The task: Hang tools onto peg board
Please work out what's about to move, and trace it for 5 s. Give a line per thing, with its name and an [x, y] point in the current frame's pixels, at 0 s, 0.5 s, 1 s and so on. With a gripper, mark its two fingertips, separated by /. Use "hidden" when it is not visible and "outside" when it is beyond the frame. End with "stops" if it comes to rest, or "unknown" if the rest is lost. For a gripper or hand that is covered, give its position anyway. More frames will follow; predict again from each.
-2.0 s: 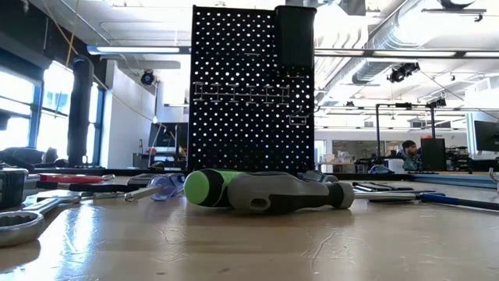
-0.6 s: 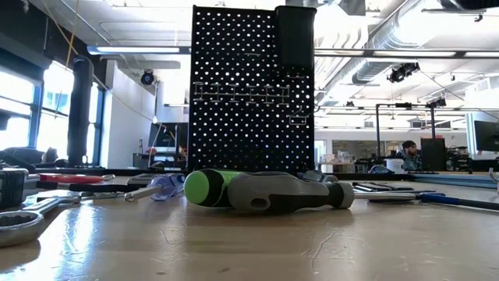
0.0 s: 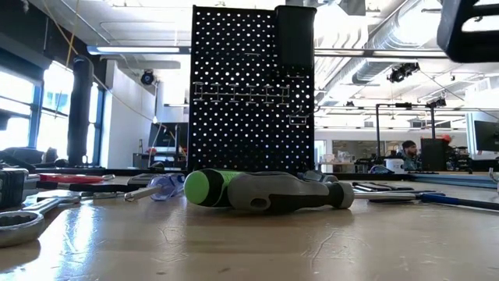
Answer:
robot's left gripper: outside outside outside outside outside outside outside [231, 3]/outside [234, 20]/[234, 15] [250, 54]/[251, 54] [266, 98]/[270, 99]

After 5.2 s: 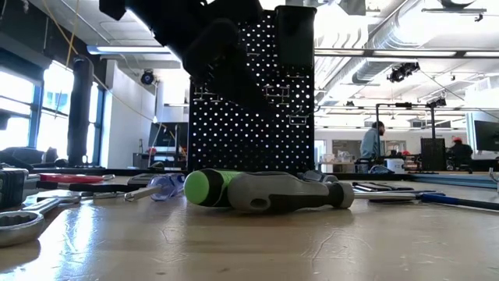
robot's left gripper: [270, 100]/[274, 100] [277, 94]/[281, 95] [276, 96]/[280, 98] [268, 107]/[271, 108] [258, 135]/[257, 138] [263, 143]/[257, 145] [272, 169]/[263, 174] [281, 178]/[272, 184] [282, 177]/[274, 183] [282, 177]/[276, 180] [278, 159]/[274, 161]
robot's right gripper: outside [291, 1]/[295, 2] outside/[294, 3] outside outside [332, 90]/[332, 98] [305, 162]/[304, 165] [293, 179]/[294, 180] [285, 182]/[288, 182] [285, 182]/[288, 182] [299, 179]/[301, 179]

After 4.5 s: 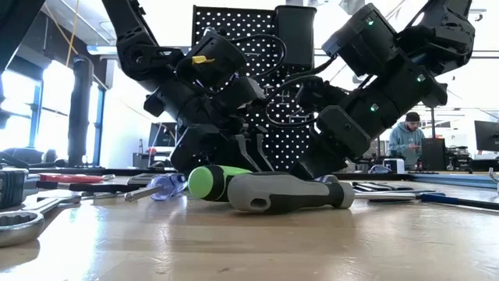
robot's left gripper: [282, 177]/[276, 181] [279, 160]/[275, 162] [270, 82]/[268, 83] outside outside [280, 3]/[284, 3] [282, 2]/[287, 2] outside outside outside [198, 4]/outside
robot's right gripper: [285, 182]/[288, 182] [298, 179]/[300, 180] [316, 154]/[317, 154] [319, 148]/[321, 148] [317, 146]/[319, 146] [319, 144]/[321, 144] [319, 145]/[321, 145] [319, 145]/[321, 145] [319, 145]/[321, 145] [315, 140]/[317, 140] [313, 138]/[313, 138]

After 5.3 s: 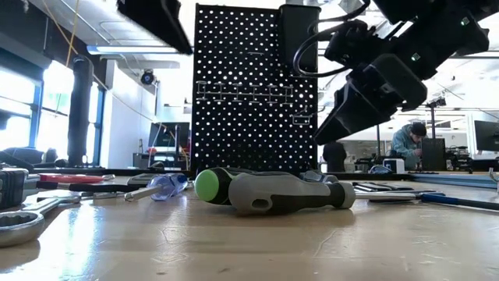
large silver wrench: [33, 219] [33, 219] [33, 219] [33, 219] [31, 215] [28, 209] [25, 204] stops
black-handled tool: [90, 187] [90, 187] [90, 187] [90, 188] [84, 188] [74, 187] [64, 187] stops
robot's left gripper: [193, 44]/[188, 42] [148, 115]/[140, 114] [91, 133]/[74, 119] [64, 173]/[45, 164] [50, 189]/[39, 187] [62, 173]/[52, 173] [42, 153]/[34, 154] [13, 155]/outside [11, 184]/outside [77, 187]/[75, 188] [104, 164]/[101, 164]
robot's right gripper: [317, 140]/[314, 139] [330, 139]/[322, 140] [332, 136]/[322, 138] [339, 139]/[328, 140] [344, 141]/[331, 141] [366, 145]/[348, 145] [350, 123]/[333, 126] [344, 115]/[328, 120] [337, 115]/[324, 119] [325, 102]/[313, 108] [313, 87]/[303, 93]

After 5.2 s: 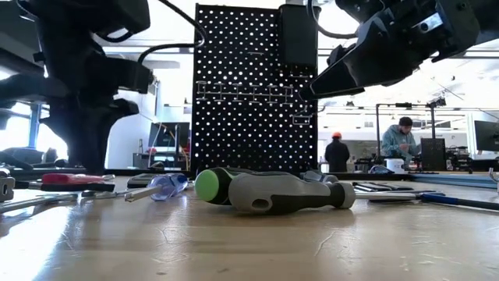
clear blue screwdriver: [158, 188] [153, 188] [147, 189] [144, 189] stops
red-handled pliers: [77, 179] [81, 179] [86, 179] stops
black-handled tool: [64, 187] [61, 187] [57, 187] [55, 187] stops
robot's left gripper: [101, 163]/[99, 163] [105, 173]/[103, 173] [148, 174]/[147, 175] [227, 184]/[226, 185] [278, 156]/[278, 156] [229, 170]/[229, 171] [213, 155]/[210, 157] [211, 156]/[209, 157] [203, 162]/[199, 163] [207, 155]/[204, 157] [201, 157]/[197, 163]
robot's right gripper: [313, 87]/[303, 94] [314, 90]/[304, 95] [315, 91]/[304, 96] [315, 91]/[305, 97] [318, 125]/[311, 126] [294, 138]/[291, 139] [281, 159]/[280, 159] [277, 160]/[277, 160] [278, 189]/[278, 189] stops

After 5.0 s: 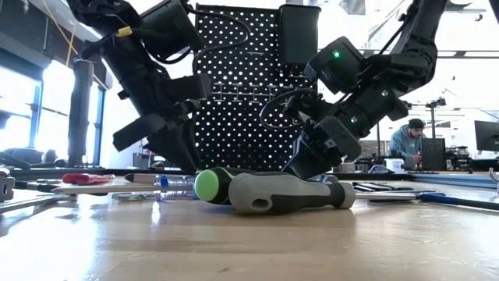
silver combination wrench: hidden hidden hidden hidden [234, 173] [243, 155] [252, 136] [259, 107] [269, 73] [288, 45] hidden
robot's left gripper: [201, 157]/[197, 163] [210, 153]/[201, 165] [208, 172]/[196, 180] [207, 174]/[198, 182] [210, 170]/[207, 173] [210, 166]/[210, 166] [228, 137]/[228, 137] [232, 92]/[232, 92] [266, 80]/[266, 80] [286, 42]/[286, 42] outside
robot's right gripper: [279, 190]/[279, 190] [278, 189]/[278, 189] [275, 186]/[275, 186] [281, 183]/[281, 183] [283, 182]/[283, 182] [281, 183]/[281, 183] [302, 144]/[301, 144] [324, 81]/[324, 82] [340, 60]/[340, 61] [340, 8]/[340, 9] outside

